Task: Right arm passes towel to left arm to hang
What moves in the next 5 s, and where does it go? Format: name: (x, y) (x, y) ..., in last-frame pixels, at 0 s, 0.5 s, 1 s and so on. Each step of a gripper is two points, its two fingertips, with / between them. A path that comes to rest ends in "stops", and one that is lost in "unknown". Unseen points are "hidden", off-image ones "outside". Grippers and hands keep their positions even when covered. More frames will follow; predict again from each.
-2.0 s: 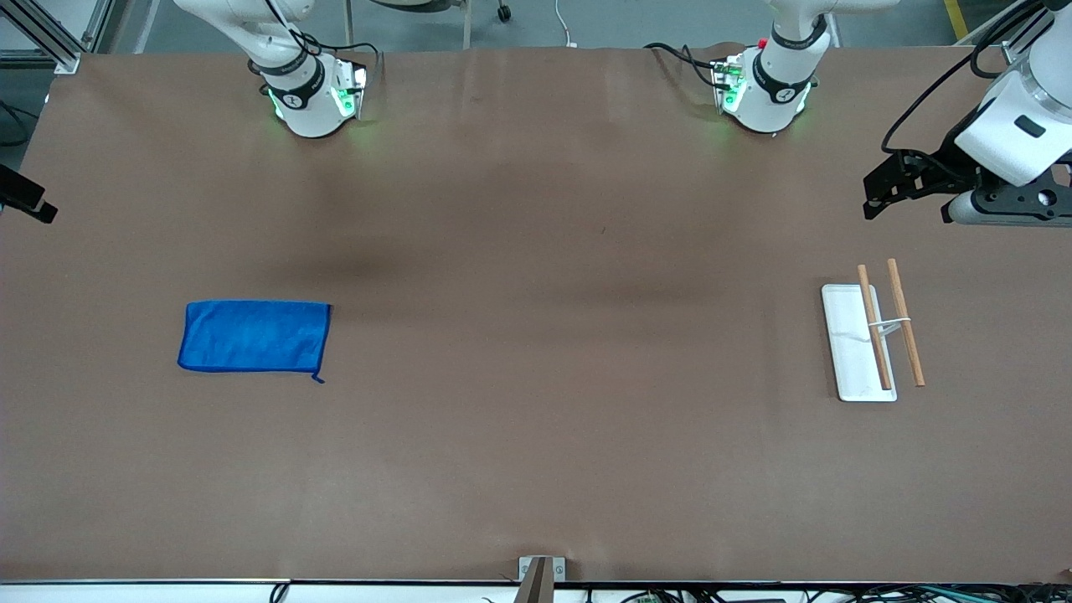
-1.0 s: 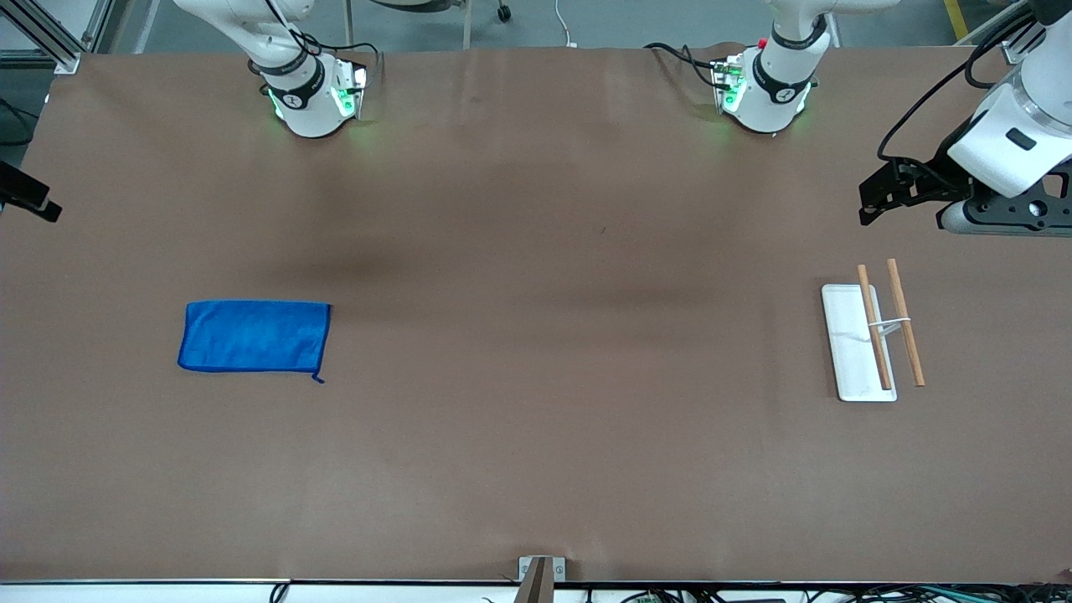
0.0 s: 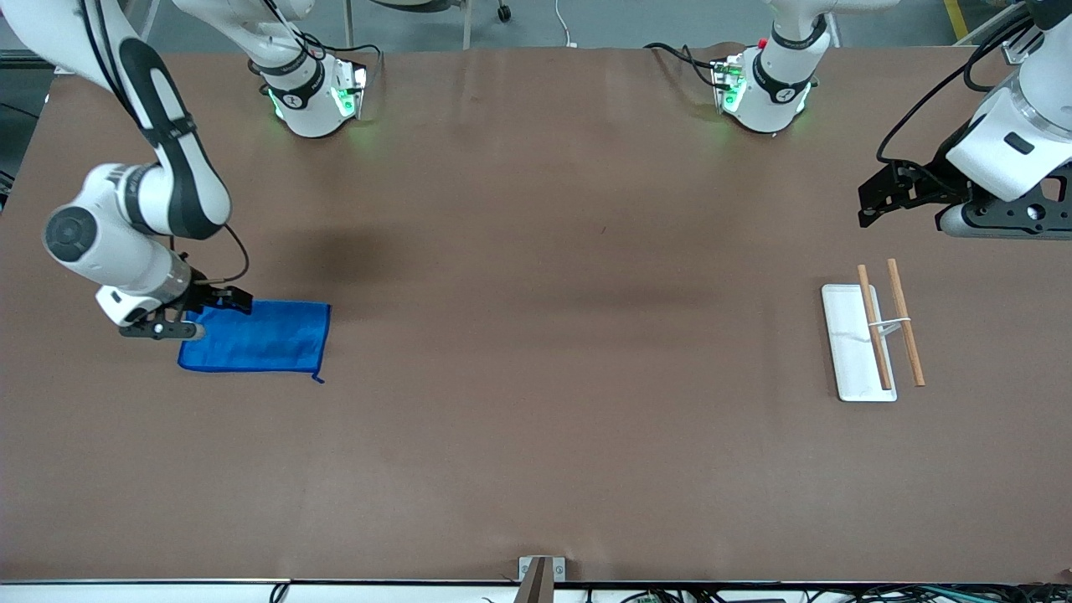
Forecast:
blue towel: (255, 337) (255, 337) (256, 337) (260, 334) (268, 322) (320, 300) (426, 268) (500, 223) (524, 208) (539, 201) (551, 194)
robot's left gripper: (864, 221)/(934, 225) (864, 221)/(934, 225) (864, 222)/(933, 225) (863, 222)/(932, 225) (861, 222)/(931, 226) (858, 222)/(927, 226) (825, 243)/(892, 244) (737, 213)/(796, 227) (675, 179)/(716, 204) (639, 151)/(663, 175) (631, 154)/(634, 177)
robot's right gripper: (200, 309)/(245, 310) (223, 318)/(265, 317) (238, 320)/(264, 320) (250, 319)/(252, 319) (235, 300)/(237, 300) (300, 275)/(303, 275) (414, 247)/(416, 246) (495, 198)/(496, 197) (540, 168)/(540, 167) stops

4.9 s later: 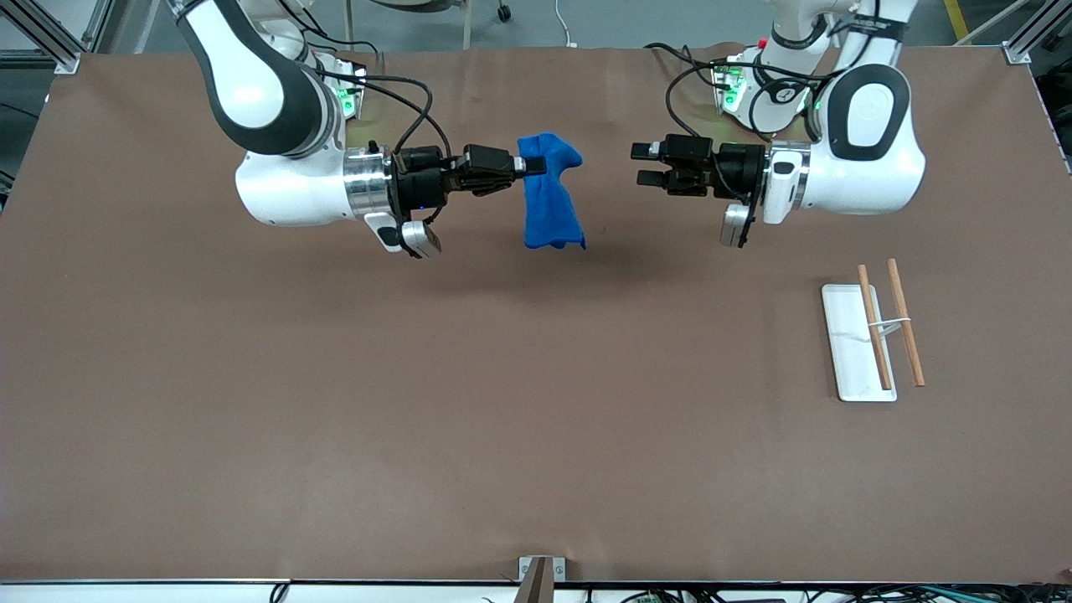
blue towel: (551, 194) (551, 194) (551, 194) (552, 197) (555, 223) (558, 248) (562, 268) (569, 283) (592, 291) (658, 300) (773, 311)
robot's left gripper: (632, 152)/(637, 176) (573, 165)/(574, 189) (570, 178)/(567, 202) (569, 197)/(567, 207) (575, 211)/(575, 211) (581, 225)/(581, 226) (575, 239)/(575, 239) (589, 253)/(589, 253) (619, 263)/(620, 263) (700, 273)/(701, 273) (839, 290)/(840, 290)
robot's right gripper: (546, 165)/(546, 164) (546, 165)/(547, 164) (546, 165)/(547, 164) (546, 165)/(547, 164) (546, 165)/(547, 164) (537, 180)/(538, 172) (412, 252)/(428, 236) (276, 294)/(310, 284) (146, 297)/(199, 297) (26, 236)/(94, 245) outside/(34, 230)

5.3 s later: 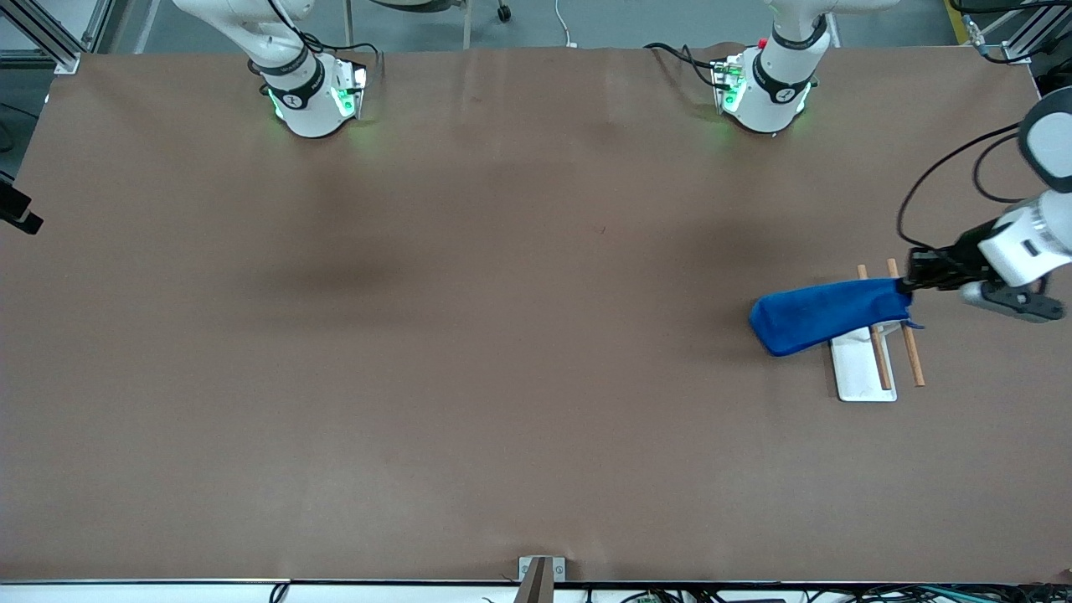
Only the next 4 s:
blue towel: (826, 313) (884, 314) (879, 315) (864, 317) stops
robot's left gripper: (896, 289)/(897, 289) (987, 292)/(989, 292) (1001, 312)/(1008, 312) (1002, 324)/(1047, 327) (928, 307)/(985, 314) (782, 267)/(845, 278) (754, 231)/(822, 239) (846, 207)/(916, 210) (909, 184)/(984, 186)
robot's right gripper: outside/(36, 228) outside/(37, 227) outside/(25, 225) outside/(24, 224) outside/(30, 219) outside/(36, 212) outside/(51, 213) outside/(53, 212) outside/(55, 203)

